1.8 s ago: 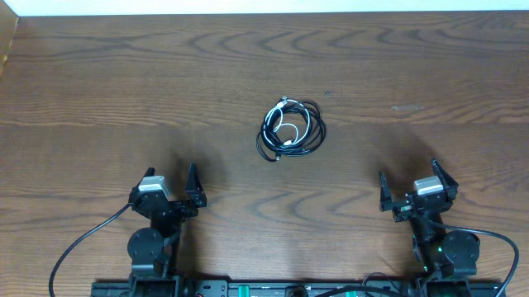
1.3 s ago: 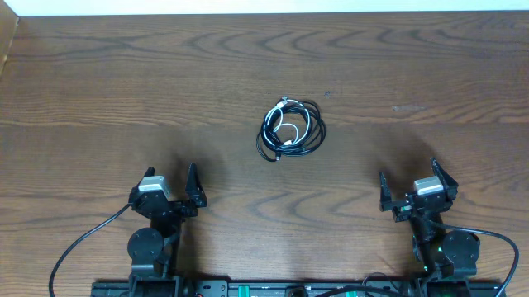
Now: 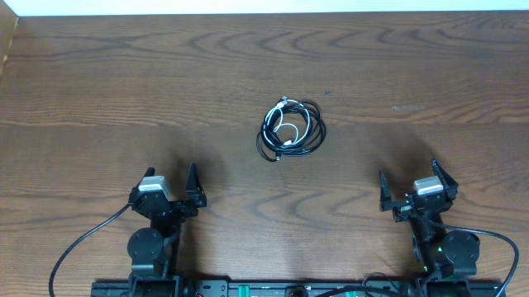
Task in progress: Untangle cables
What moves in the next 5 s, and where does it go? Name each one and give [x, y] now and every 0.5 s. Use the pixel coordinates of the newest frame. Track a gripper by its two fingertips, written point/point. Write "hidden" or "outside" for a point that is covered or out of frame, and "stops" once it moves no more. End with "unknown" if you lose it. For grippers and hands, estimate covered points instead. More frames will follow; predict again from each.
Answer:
robot's left gripper: [155, 170]/[193, 166] [155, 170]/[193, 166] [155, 170]/[193, 166] [159, 172]/[197, 169] [157, 139]/[197, 138] [159, 101]/[201, 98] [207, 91]/[244, 91] [239, 107]/[264, 106] [246, 119]/[269, 116] [249, 129]/[269, 125] [266, 132]/[268, 132]
robot's right gripper: [381, 171]/[428, 160] [381, 171]/[428, 160] [381, 172]/[427, 160] [379, 168]/[428, 153] [371, 165]/[416, 143] [357, 117]/[393, 91] [343, 80]/[370, 59] [332, 87]/[356, 69] [331, 87]/[358, 74] [329, 87]/[359, 76] [330, 88]/[360, 78]

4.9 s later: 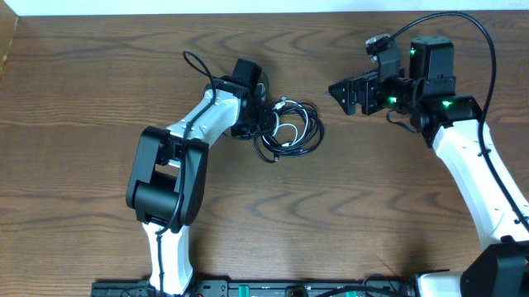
white cable: [285, 123] [294, 121] [295, 112] [296, 102] [297, 98] [302, 103] [304, 108] [291, 102] [281, 100] [276, 102] [273, 99]
black cable: [291, 130] [298, 130] [299, 121] [300, 112] [297, 109] [284, 111] [271, 108] [268, 102] stops
black cable: [288, 132] [295, 131] [296, 122] [296, 113] [293, 108] [279, 107] [265, 102] [263, 99] stops
robot's left gripper: [262, 133]/[272, 131] [274, 120]/[276, 120] [279, 89]/[281, 89] [279, 88]/[281, 87] [282, 89]/[284, 88] [256, 77]/[258, 77] [250, 74]/[251, 73] [252, 71]/[254, 70] [254, 61]/[255, 60] [259, 62]/[260, 61] [273, 81]/[274, 80]
robot's right gripper: [329, 88]/[360, 78] [326, 90]/[356, 79] [315, 86]/[342, 78] [301, 96]/[323, 95] [301, 99]/[304, 99] [356, 112]/[356, 112] [409, 124]/[409, 124] [351, 102]/[383, 104] [292, 97]/[317, 85] [280, 100]/[308, 84] [292, 90]/[293, 90]

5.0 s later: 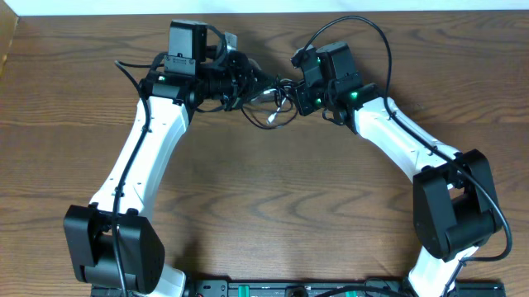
white cable: [273, 99] [288, 101] [289, 111] [272, 115] [275, 114] [265, 116] [260, 116] [261, 112] [265, 100] [277, 102] [296, 105]
black cable: [269, 99] [296, 103] [293, 116] [286, 118] [284, 121] [277, 125] [275, 122] [274, 118] [275, 108] [286, 106] [305, 111]
black cable: [262, 100] [275, 120] [259, 123] [246, 111] [248, 114] [242, 121] [242, 120] [243, 121] [246, 107] [258, 101] [273, 107]
robot's left gripper: [273, 81]/[274, 80] [255, 100]/[256, 99] [240, 103]/[241, 103] [266, 70]/[267, 70] [242, 76]/[243, 76] [222, 85]/[223, 84] [221, 87]/[222, 86] [221, 88]/[222, 87] [232, 57]/[233, 56] [268, 15]/[269, 14] [294, 30]/[294, 28]
robot's right gripper: [292, 90]/[293, 90] [359, 70]/[359, 70] [393, 89]/[401, 92] [337, 88]/[360, 82] [293, 88]/[314, 85] [253, 101]/[278, 93] [229, 118]/[245, 113] [285, 94]/[285, 94] [304, 109]/[304, 109] [282, 93]/[310, 70] [279, 65]/[282, 62]

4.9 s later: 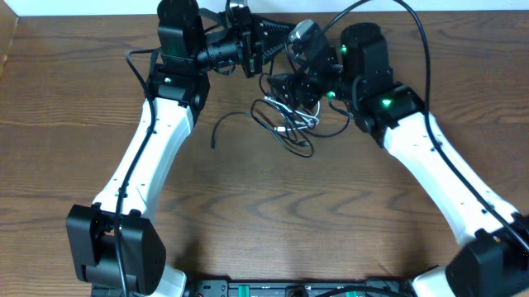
white cable: [293, 113] [314, 100] [343, 114] [344, 117] [341, 115] [316, 113] [274, 112] [274, 93] [273, 95] [277, 102] [281, 109]
black cable: [303, 116] [322, 102] [353, 105] [354, 111] [352, 110] [337, 123] [309, 150] [310, 134] [315, 131] [326, 127] [338, 122]
black cable: [273, 114] [289, 102] [319, 114] [321, 114] [321, 111] [299, 110] [263, 115] [265, 97] [265, 96] [247, 96] [227, 96]
robot's left gripper: [295, 30]/[296, 29] [295, 37]/[295, 34] [248, 78]/[264, 63] [295, 104]/[315, 93] [330, 109]/[333, 107] [278, 99]/[280, 98] [250, 99]/[251, 99] [258, 79]/[260, 79] [263, 81]/[264, 80] [261, 97]/[262, 96] [244, 105]/[247, 104]
robot's right gripper: [269, 78]/[288, 59] [325, 47]/[325, 47] [349, 62]/[349, 62] [349, 68]/[349, 68] [350, 71]/[350, 71] [423, 77]/[423, 77] [441, 71]/[458, 80] [313, 89]/[333, 78] [278, 84]/[299, 88] [300, 98]/[300, 98] [384, 118]/[384, 118]

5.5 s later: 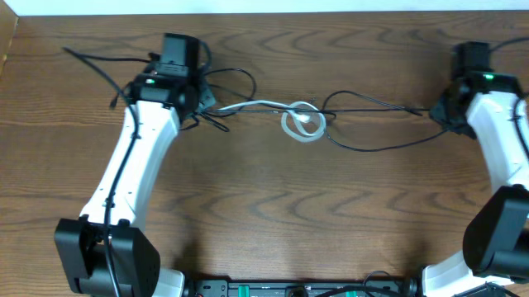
white cable: [285, 116] [264, 116] [271, 109] [280, 93] [296, 83] [317, 88] [356, 66] [413, 40] [431, 50] [422, 75] [455, 29]
black cable: [350, 117] [335, 126] [325, 131] [324, 129] [326, 131] [326, 133] stops
black cable: [206, 96] [235, 99] [261, 87] [269, 74] [272, 83] [271, 111] [273, 123] [280, 121] [281, 118] stops
robot's left gripper: [190, 100]/[192, 99] [201, 87]/[202, 87] [248, 75]/[250, 75] [251, 47]/[252, 46] [265, 52]/[266, 50] [251, 90]/[262, 82] [226, 101]/[245, 94] [226, 100]/[244, 92] [225, 99]/[243, 92] [225, 99]/[243, 91] [225, 88]/[244, 80]
robot's right gripper: [455, 122]/[455, 122] [422, 98]/[450, 111] [332, 96]/[359, 91] [293, 105]/[315, 93] [308, 89]/[309, 89] [343, 95]/[343, 95] [372, 66]/[372, 66] [473, 16]/[473, 16] [417, 65]/[417, 65] [421, 103]/[421, 103] [475, 2]/[475, 2]

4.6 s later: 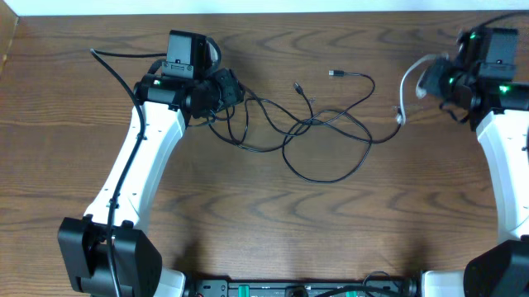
white cable: [421, 80] [465, 23] [513, 20] [524, 40] [525, 50] stops
black cable: [279, 115] [279, 115] [279, 115] [279, 115] [279, 115] [279, 115] [279, 115] [269, 108] [255, 101] [231, 95] [224, 101]
robot's left gripper: [225, 98]/[243, 90] [225, 87]/[244, 80] [225, 88]/[244, 80] [225, 88]/[244, 80] [224, 87]/[243, 80] [229, 86]/[251, 81] [226, 113]/[249, 110] [246, 130]/[252, 129] [231, 41]/[232, 41] [181, 1]/[183, 1] [137, 21]/[139, 20]
robot's right gripper: [430, 74]/[430, 74] outside outside outside [520, 31]/outside [412, 19]/[445, 32] [349, 54]/[387, 55] [355, 53]/[393, 54] [344, 55]/[378, 53] [326, 64]/[355, 56] [277, 102]/[299, 83]

